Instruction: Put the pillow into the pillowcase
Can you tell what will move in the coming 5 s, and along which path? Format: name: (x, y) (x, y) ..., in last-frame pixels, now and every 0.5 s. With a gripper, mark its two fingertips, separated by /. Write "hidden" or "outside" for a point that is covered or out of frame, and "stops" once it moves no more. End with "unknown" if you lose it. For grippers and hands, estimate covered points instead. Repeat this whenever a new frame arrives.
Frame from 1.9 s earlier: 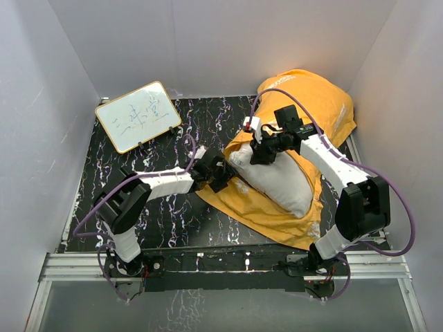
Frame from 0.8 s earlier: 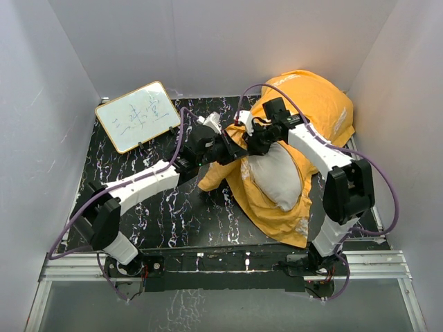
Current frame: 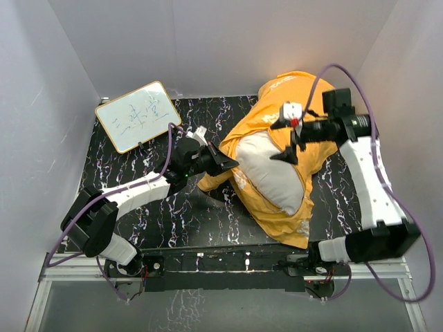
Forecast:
white pillow: (288, 147) (286, 141) (283, 133) (281, 135) (278, 136) (275, 133) (272, 135) (268, 135) (268, 131) (268, 126) (261, 132)
yellow and blue Mickey Mouse pillowcase: (284, 150) (284, 148) (281, 143) (279, 143) (276, 144) (273, 144) (269, 144) (266, 141) (265, 139) (264, 134) (259, 140)
robot's left gripper: (238, 164)/(239, 164) (240, 167)/(241, 166) (229, 173)/(230, 172) (226, 168)/(229, 166) (218, 175)/(225, 172) (219, 192)/(235, 178) (227, 190)/(228, 189) (228, 178)/(229, 178) (229, 178)/(230, 178) (225, 181)/(226, 181) (213, 185)/(221, 182)
robot's right gripper: (269, 158)/(270, 129) (271, 193)/(271, 174) (265, 150)/(266, 148) (259, 162)/(260, 160) (247, 173)/(248, 170) (240, 168)/(241, 165) (236, 165)/(239, 157) (255, 182)/(249, 154) (244, 173)/(244, 171) (245, 155)/(246, 153) (241, 190)/(241, 173)

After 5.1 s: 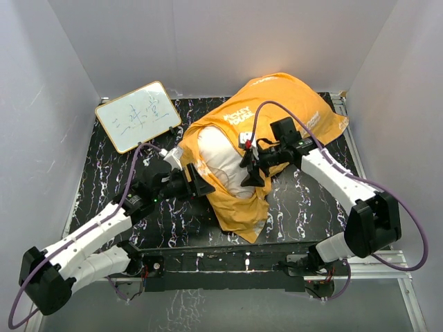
yellow and blue Mickey Mouse pillowcase: (258, 141) (257, 141) (257, 141) (256, 142) (256, 142) (256, 142) (253, 146) (250, 145) stops
robot's left gripper: (205, 192)/(215, 188) (210, 166)/(214, 162) (211, 185)/(219, 178) (210, 186)/(218, 179) (222, 181)/(223, 181) (228, 166)/(229, 165) (225, 161)/(225, 161) (219, 139)/(221, 138) (168, 134)/(190, 129) (183, 149)/(199, 143) (196, 136)/(197, 136)
robot's right gripper: (240, 184)/(240, 166) (240, 179)/(240, 164) (238, 183)/(238, 170) (236, 184)/(236, 172) (237, 178)/(238, 176) (236, 182)/(237, 176) (244, 161)/(245, 145) (250, 139)/(258, 125) (242, 149)/(248, 133) (219, 135)/(227, 125) (209, 111)/(210, 110)

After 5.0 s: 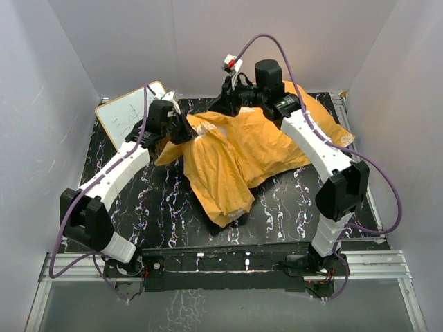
yellow and blue Mickey Mouse pillowcase: (249, 143) (250, 144) (252, 142) (261, 138) (266, 132) (238, 149) (233, 164) (241, 171) (247, 155) (259, 129) (259, 129)
robot's left gripper: (197, 134)/(198, 134) (204, 148)/(216, 145) (163, 139)/(184, 132) (146, 169)/(165, 157) (144, 155)/(164, 145) (122, 137)/(142, 126) (152, 141)/(172, 133) (163, 143)/(182, 136) (154, 143)/(173, 135) (155, 133)/(177, 123) (156, 77)/(179, 68)
robot's right gripper: (208, 109)/(208, 108) (219, 127)/(222, 113) (219, 194)/(217, 166) (217, 177)/(227, 156) (223, 148)/(224, 146) (253, 24)/(255, 21) (321, 109)/(346, 95) (251, 184)/(243, 155) (225, 160)/(226, 158) (235, 87)/(255, 71) (292, 59)/(323, 56)

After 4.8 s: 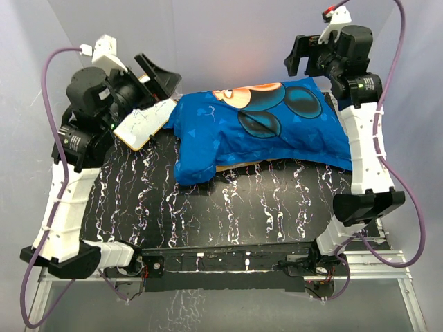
robot's left gripper: (157, 85)/(180, 75) (156, 81)/(179, 72) (155, 88)/(178, 80) (155, 92)/(178, 83) (154, 96)/(176, 88) (154, 97)/(176, 88) (154, 98)/(177, 89) (155, 99)/(178, 90) stops
robot's right gripper: (284, 60)/(313, 57) (303, 56)/(336, 53) (299, 62)/(332, 60) (299, 64)/(331, 62) (301, 64)/(334, 62) (301, 65)/(334, 63) stops

